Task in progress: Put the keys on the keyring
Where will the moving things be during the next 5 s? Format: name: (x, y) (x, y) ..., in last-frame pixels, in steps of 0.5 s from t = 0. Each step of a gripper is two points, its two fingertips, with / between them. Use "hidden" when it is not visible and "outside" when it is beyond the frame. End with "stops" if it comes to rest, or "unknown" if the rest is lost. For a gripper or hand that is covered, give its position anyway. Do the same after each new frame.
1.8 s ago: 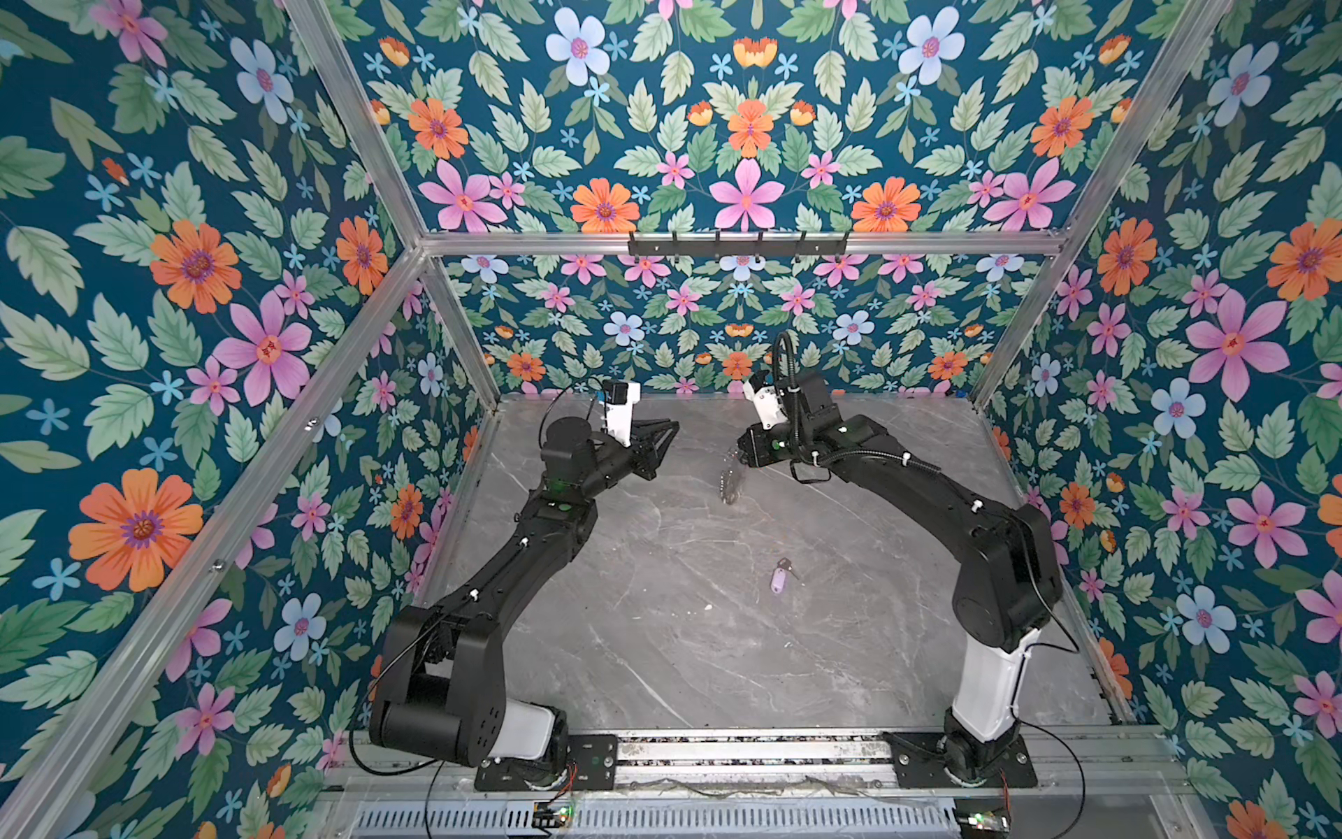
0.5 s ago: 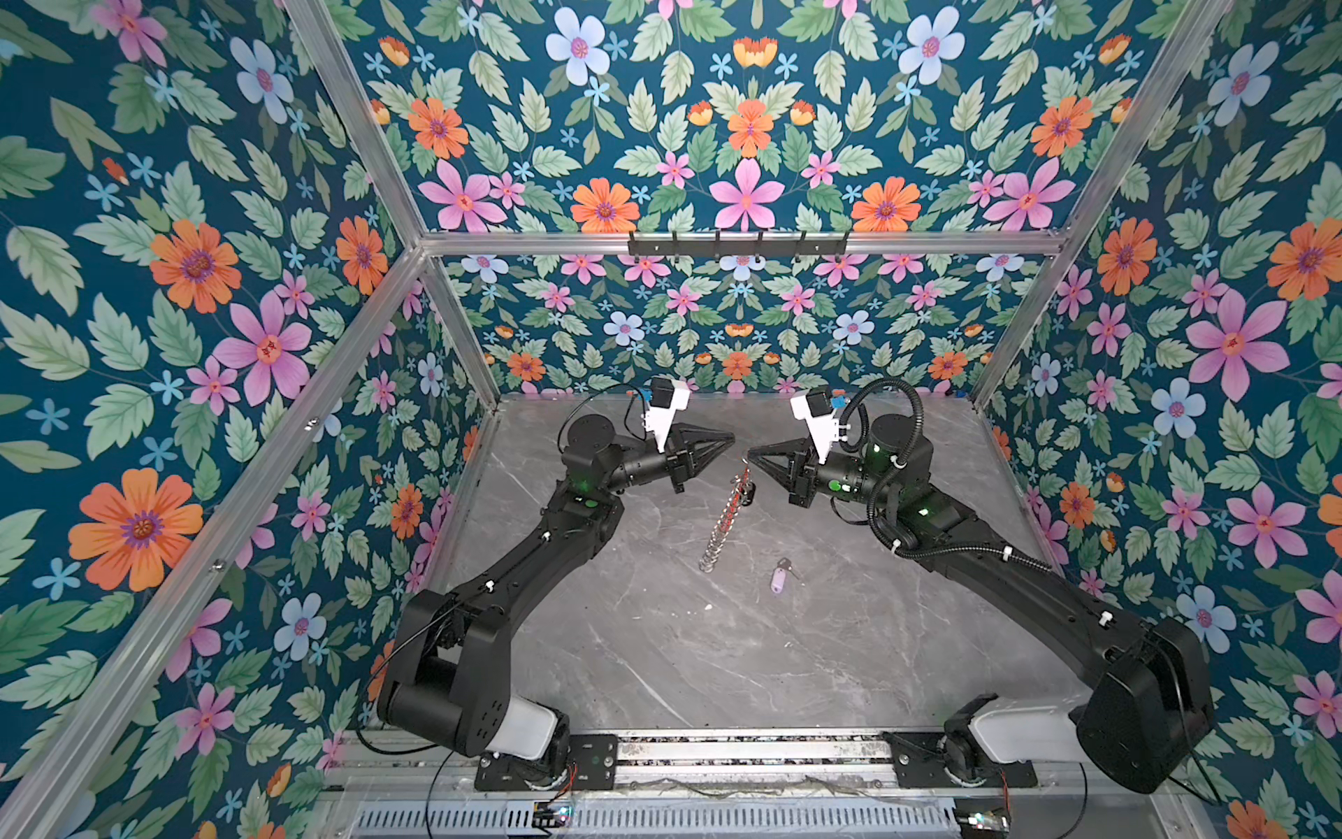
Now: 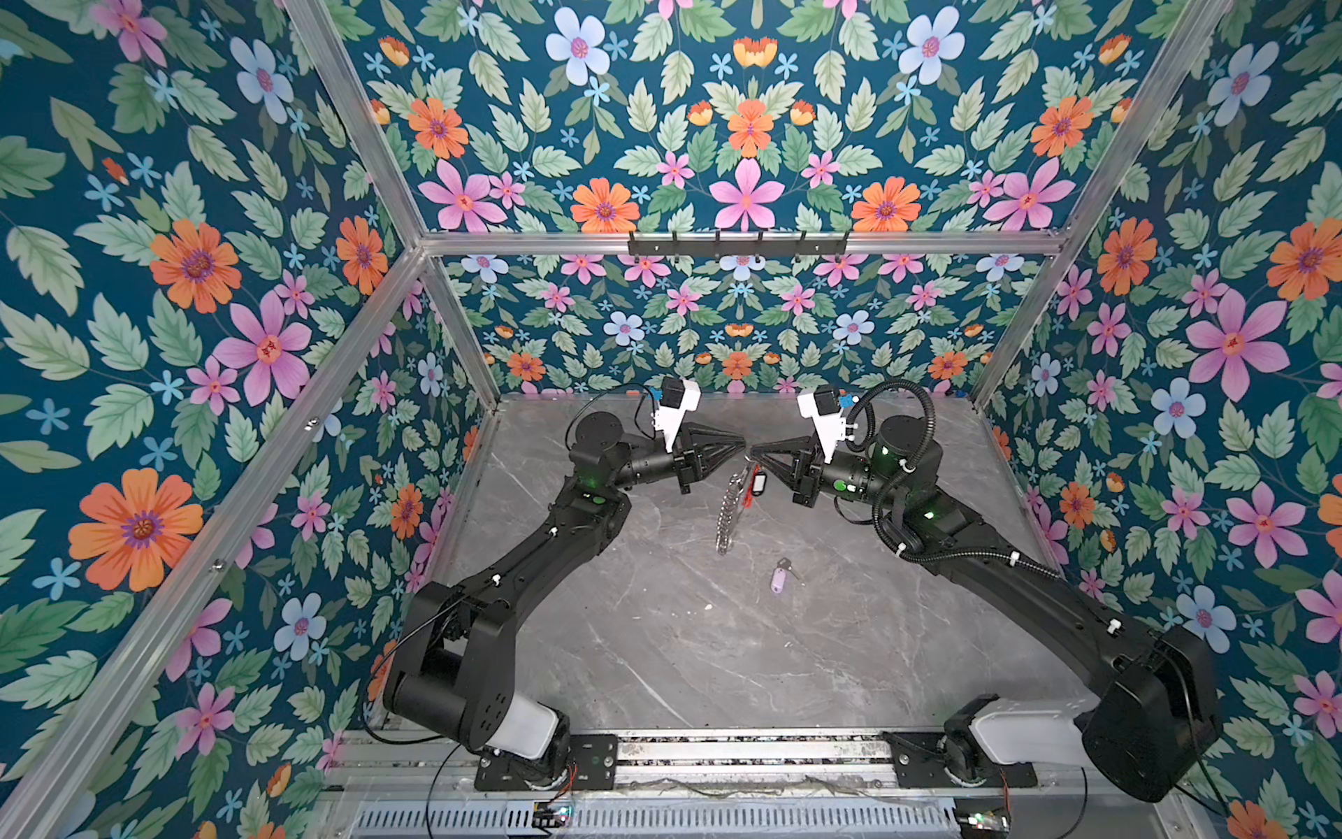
metal keyring with red grip: (732, 508) (759, 466) (749, 499) (735, 508) (736, 499) (736, 485) (734, 471) (734, 453) (736, 464) (744, 485) (738, 508)
key with black tag: (757, 480) (763, 474) (759, 470) (752, 472) (751, 468) (750, 460) (747, 450) (740, 436) (744, 438) (763, 457) (761, 487)
robot's right gripper: (753, 449)/(753, 449) (755, 445)/(755, 445) (753, 441)/(753, 441) (749, 437)/(749, 437) (747, 436)/(747, 436) (774, 438)/(780, 435) (755, 443)/(759, 439) (743, 425)/(746, 422) (742, 420)/(742, 420) (750, 425)/(750, 424) (753, 468)/(753, 468)

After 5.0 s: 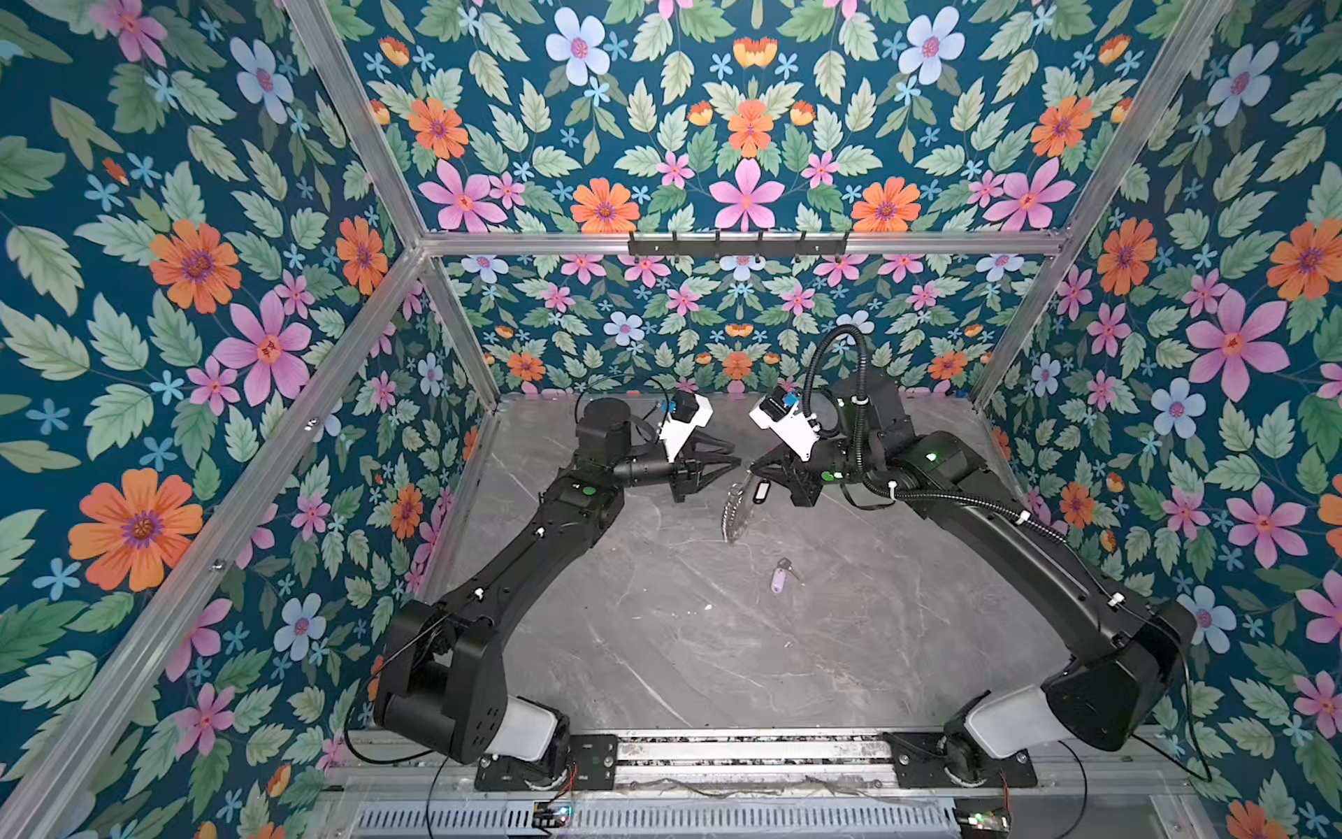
metal keyring with red grip: (738, 508) (743, 509) (750, 511) (740, 472) (732, 455) (735, 469) (738, 484) (735, 487) (730, 483) (721, 477) (711, 480)
key with black tag: (761, 487) (757, 484) (762, 489) (753, 464) (742, 447) (744, 448) (746, 449) (740, 449) (733, 448) (725, 452) (709, 464)
robot's left gripper: (736, 449)/(741, 463) (749, 457)/(752, 467) (718, 441)/(723, 450) (719, 424)/(720, 434) (719, 428)/(720, 437) (719, 426)/(719, 436) (717, 426)/(717, 437) (719, 423)/(719, 433) (721, 426)/(721, 432) (722, 433)/(722, 433) (706, 442)/(706, 443)
robot's right gripper: (753, 468)/(753, 468) (753, 472)/(753, 472) (758, 467)/(758, 467) (750, 442)/(750, 442) (737, 433)/(738, 433) (732, 438)/(732, 438) (741, 429)/(741, 429) (732, 429)/(732, 429) (727, 428)/(727, 428) (727, 429)/(727, 429) (777, 457)/(792, 452)

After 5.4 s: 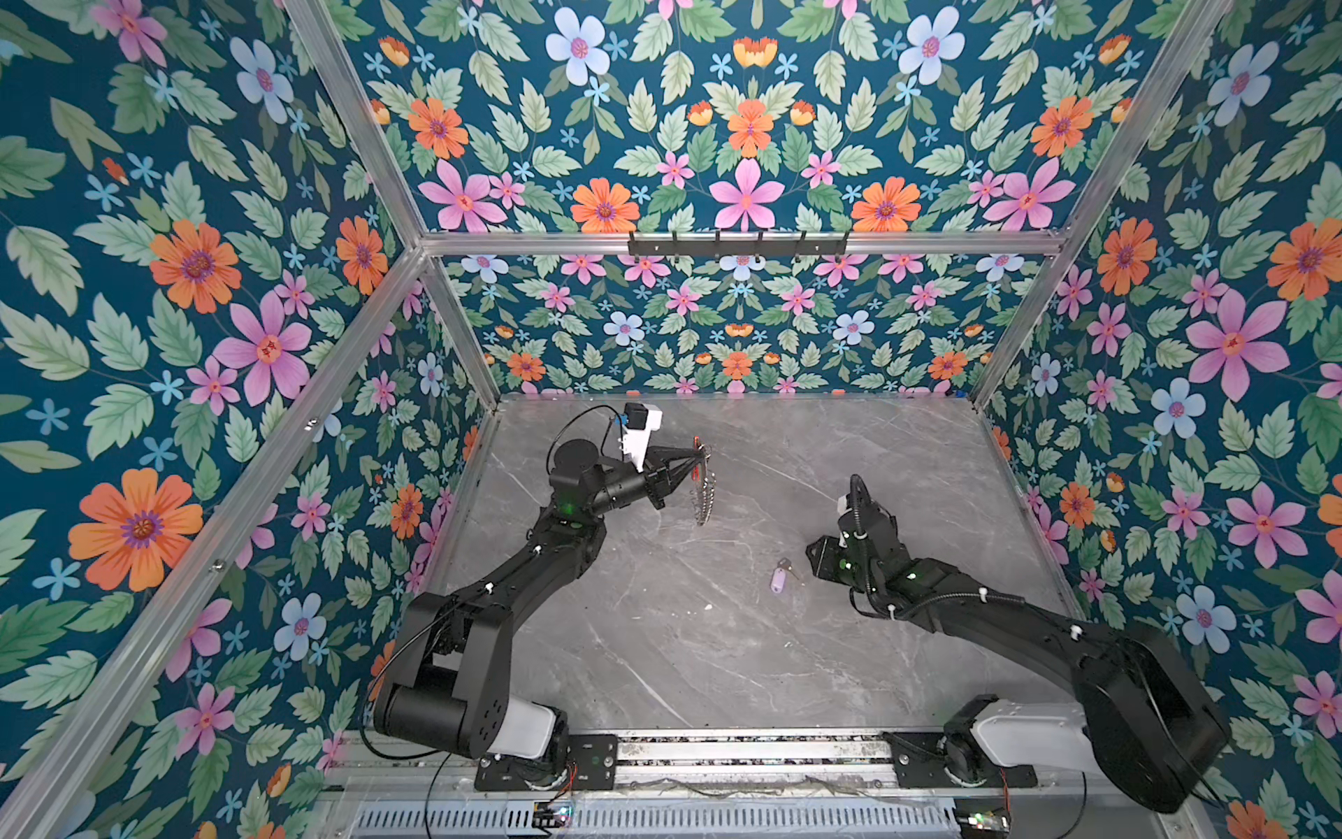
key with purple tag: (782, 575) (782, 575) (782, 575) (776, 572) (774, 563) (781, 544) (794, 544) (787, 586) (781, 578) stops
robot's right gripper: (807, 550)/(820, 553) (780, 555)/(789, 561) (783, 564)/(792, 570) (783, 565)/(785, 566) (779, 555)/(779, 555) (781, 552)/(781, 552) (794, 536)/(795, 536) (790, 574)/(790, 574) (779, 558)/(779, 558) (777, 557)/(784, 556) (780, 556)/(791, 557)

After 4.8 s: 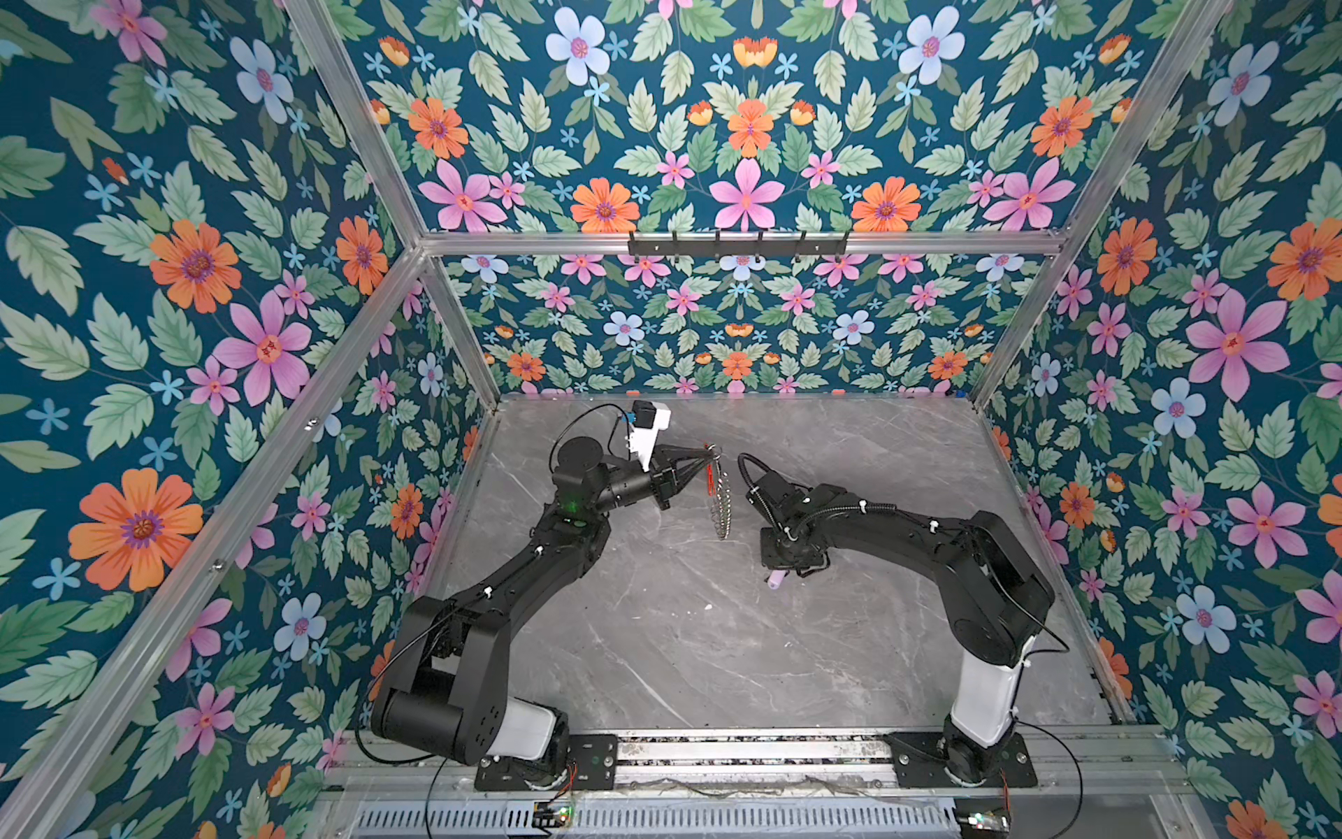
key with purple tag: (778, 573) (778, 573) (778, 573) (780, 579) hidden (809, 581) stops
robot's right gripper: (778, 561)/(788, 561) (778, 554)/(790, 555) (780, 559)/(790, 560) (785, 562)/(786, 562) (789, 546)/(789, 546) (801, 563)/(801, 563) (807, 561)/(807, 561) stops

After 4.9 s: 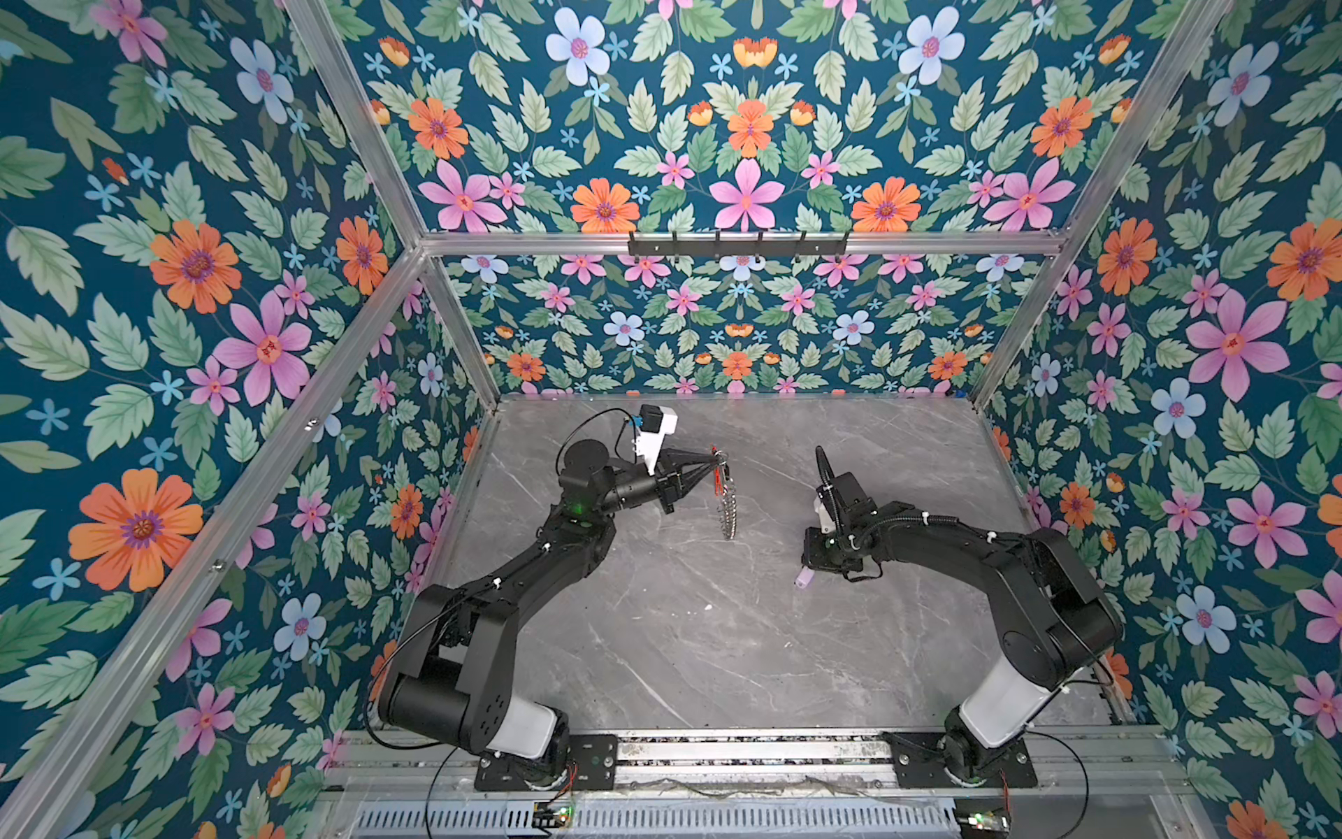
metal keyring with red grip: (725, 495) (723, 495) (719, 495) (719, 495) (725, 493) (722, 494) (739, 505) (749, 504) stops
key with black tag: (719, 478) (717, 478) (713, 478) (713, 478) (719, 478) (718, 479) (735, 487) (747, 487) stops
key with purple tag: (807, 573) (805, 575) (805, 573) (805, 575) (804, 570) (811, 540) (801, 519) (775, 497) (767, 491) stops
robot's left gripper: (718, 461)/(718, 461) (718, 461)/(718, 461) (718, 461)/(719, 461) (719, 460)/(719, 460) (718, 460)/(718, 460) (718, 460)/(718, 460) (737, 468)/(737, 469) (750, 467)/(750, 468) stops
robot's right gripper: (804, 560)/(816, 562) (809, 567)/(814, 568) (807, 560)/(815, 561) (806, 563)/(814, 564) (808, 559)/(808, 559) (822, 532)/(822, 532) (805, 501)/(805, 501) (779, 483)/(779, 483) (770, 473)/(771, 473) stops

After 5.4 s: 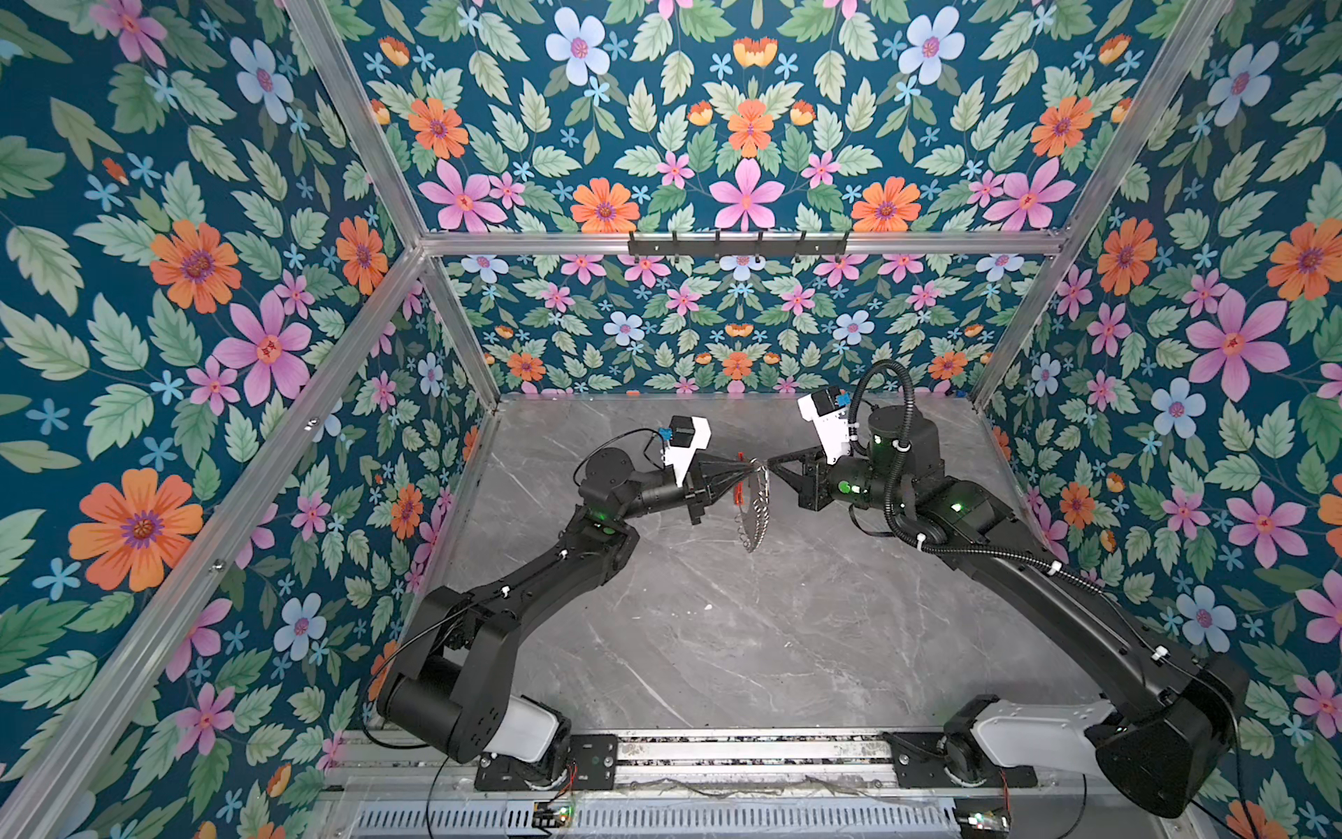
robot's left gripper: (753, 469)/(753, 469) (752, 459)/(752, 460) (755, 445)/(755, 446) (756, 441)/(756, 442) (755, 440)/(755, 440) (744, 440)/(749, 453) (747, 465)/(751, 481) (751, 471)/(753, 481) (754, 483)/(754, 484) (755, 472)/(755, 472) (754, 469)/(754, 470)
robot's right gripper: (772, 462)/(772, 462) (767, 464)/(773, 463) (780, 443)/(789, 440) (766, 440)/(771, 437) (764, 437)/(764, 437) (768, 452)/(768, 452) (764, 475)/(764, 475) (758, 481)/(758, 481) (759, 480)/(765, 472) stops

